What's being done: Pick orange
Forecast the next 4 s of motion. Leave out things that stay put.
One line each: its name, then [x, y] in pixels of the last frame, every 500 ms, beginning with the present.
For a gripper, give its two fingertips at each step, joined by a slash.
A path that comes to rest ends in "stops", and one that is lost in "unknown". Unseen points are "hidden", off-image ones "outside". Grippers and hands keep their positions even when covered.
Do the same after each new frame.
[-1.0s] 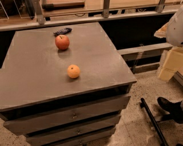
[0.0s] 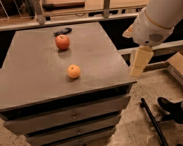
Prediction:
orange: [74, 71] [74, 71] [74, 71] [74, 71] [74, 71] [74, 71] [74, 72] [75, 70] [79, 65]
robot gripper: [134, 76]/[124, 35] [113, 79]/[101, 39] [98, 82]/[86, 46] [89, 84]/[79, 49] [83, 85]/[75, 51] [78, 86]/[71, 55] [73, 83]/[69, 62] [71, 78]/[69, 65] [76, 71]/[72, 61]

